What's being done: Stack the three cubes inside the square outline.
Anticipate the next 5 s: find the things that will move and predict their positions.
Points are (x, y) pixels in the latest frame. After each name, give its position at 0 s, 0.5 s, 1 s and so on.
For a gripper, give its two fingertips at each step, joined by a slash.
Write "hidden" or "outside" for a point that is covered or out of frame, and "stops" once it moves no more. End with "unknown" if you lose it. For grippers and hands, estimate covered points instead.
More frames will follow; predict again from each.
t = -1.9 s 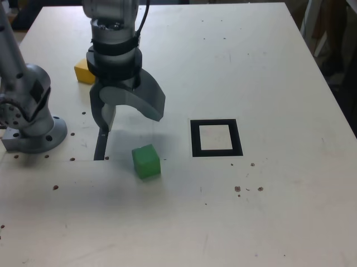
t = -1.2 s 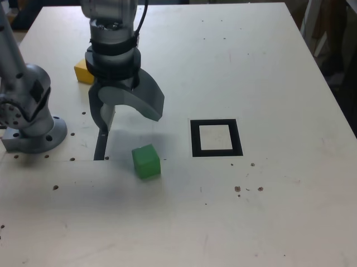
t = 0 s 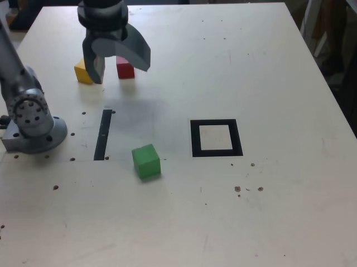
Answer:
red cube: (125, 67) (125, 67) (125, 67) (125, 66) (125, 66) (129, 66) (148, 71) (168, 85) (185, 102) (200, 117) (208, 125)
gripper: (149, 80)/(104, 76) (147, 69)/(104, 63) (147, 72)/(108, 65) (146, 72)/(117, 67) (131, 69)/(119, 67) (131, 70)/(119, 68) (156, 75)/(143, 72) (176, 87)/(161, 84) (191, 103)/(174, 100) (207, 121)/(191, 118) (216, 130)/(201, 127)

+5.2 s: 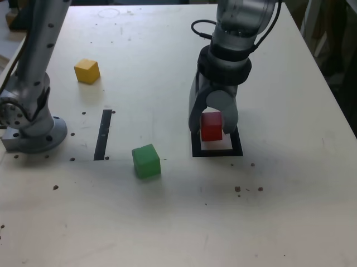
gripper: (218, 130)/(203, 128) (245, 135)/(199, 127) (233, 117)/(185, 110) (170, 65)/(123, 61) (142, 55)/(97, 51) (118, 45)/(76, 44) (108, 56)/(71, 61) (100, 62)/(67, 67) (99, 66)/(68, 71) (97, 73)/(69, 78) (86, 80)/(73, 82)

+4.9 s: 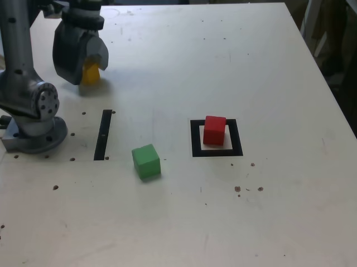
yellow cube: (88, 72) (88, 72) (91, 71) (95, 71) (114, 73) (130, 81) (159, 87) (184, 91) (200, 99) (209, 104) (212, 108)
gripper: (89, 79)/(73, 82) (86, 79)/(76, 80) (86, 78)/(76, 80) (95, 77)/(85, 78) (116, 79)/(103, 79) (134, 89)/(119, 87) (162, 96)/(146, 94) (190, 97)/(174, 94) (207, 109)/(192, 104) (216, 114)/(201, 108) (217, 117)/(203, 112)

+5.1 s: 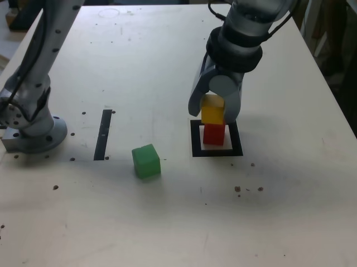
green cube: (146, 161) (146, 161) (146, 161) (146, 161) (146, 161) (146, 161) (146, 161) (146, 161) (144, 161) (150, 146) (164, 120)
gripper: (218, 118)/(203, 112) (246, 128)/(200, 110) (242, 120)/(194, 103) (210, 106)/(159, 90) (172, 124)/(119, 114) (165, 146)/(113, 141) (164, 162)/(116, 157) (161, 171)/(120, 165) (144, 169)/(126, 167) (146, 167)/(127, 165) (156, 126)/(137, 120)

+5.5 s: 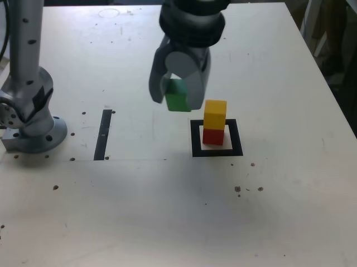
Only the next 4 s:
green cube: (178, 95) (202, 91) (212, 90) (214, 93) (218, 97) stops
gripper: (189, 104)/(170, 98) (214, 100)/(195, 94) (222, 99)/(204, 93) (230, 105)/(205, 96) (254, 110)/(203, 93) (246, 91)/(193, 76) (201, 78)/(148, 65) (152, 87)/(100, 74) (127, 111)/(77, 100)

